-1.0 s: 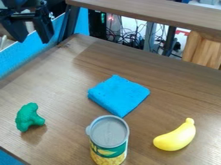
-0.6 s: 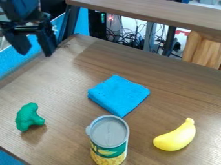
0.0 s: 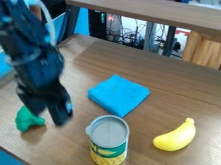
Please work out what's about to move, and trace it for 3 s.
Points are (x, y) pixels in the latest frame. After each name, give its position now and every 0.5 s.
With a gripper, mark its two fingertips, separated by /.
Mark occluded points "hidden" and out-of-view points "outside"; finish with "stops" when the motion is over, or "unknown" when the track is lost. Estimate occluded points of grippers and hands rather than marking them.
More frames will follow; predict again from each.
corn can with gray lid: (109, 141) (109, 141) (111, 141) (118, 135) (130, 119) (142, 103) (148, 93)
folded blue cloth: (118, 95) (118, 95) (118, 95) (118, 95) (118, 90) (118, 83) (118, 80)
black robot gripper: (36, 115)/(59, 125) (59, 144)/(80, 160) (73, 147)/(93, 164) (87, 137)/(105, 156) (102, 119)/(119, 136) (116, 100)/(133, 115) (125, 89)/(142, 102)

